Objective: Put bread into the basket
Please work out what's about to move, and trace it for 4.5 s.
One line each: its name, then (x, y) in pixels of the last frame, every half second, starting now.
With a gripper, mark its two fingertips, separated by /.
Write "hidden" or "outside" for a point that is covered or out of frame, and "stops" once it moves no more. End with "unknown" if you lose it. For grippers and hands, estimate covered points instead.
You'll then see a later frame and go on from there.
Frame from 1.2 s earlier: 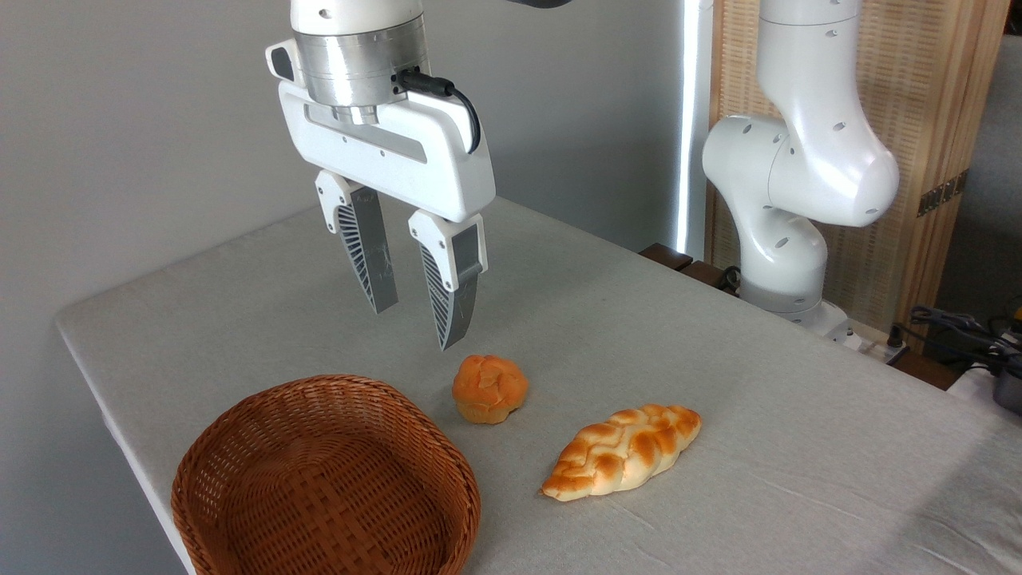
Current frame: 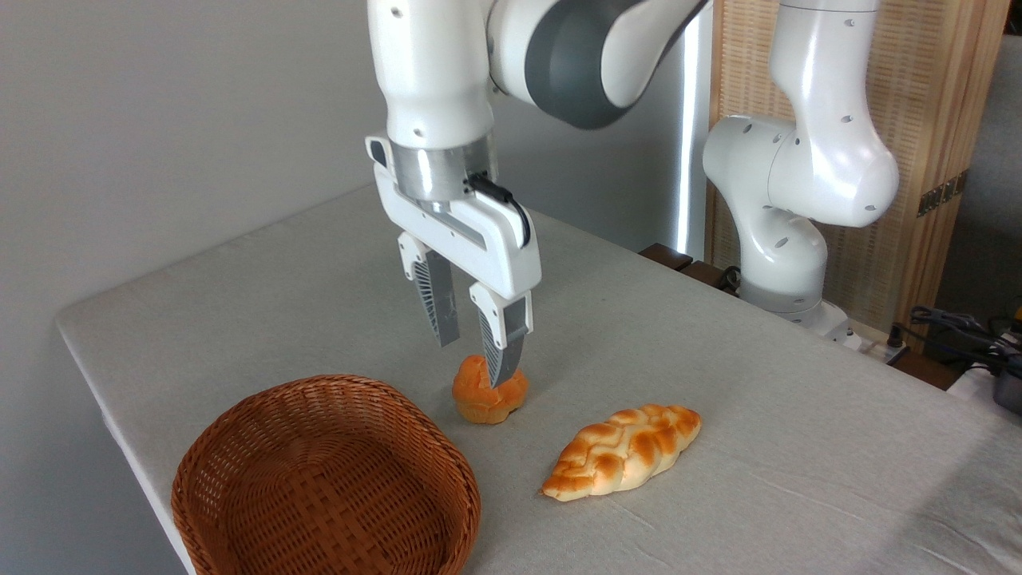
small round bread roll: (490, 390) (490, 390) (489, 389) (487, 387) (405, 355) (333, 399) (306, 433) (297, 450) stops
robot gripper: (444, 347)/(493, 388) (450, 357)/(498, 400) (460, 367)/(496, 399) (474, 377)/(490, 390) (396, 340)/(408, 352) (330, 386)/(337, 398) (306, 409)/(318, 432) (302, 384)/(330, 427) (327, 314)/(377, 358) (370, 297)/(428, 335)

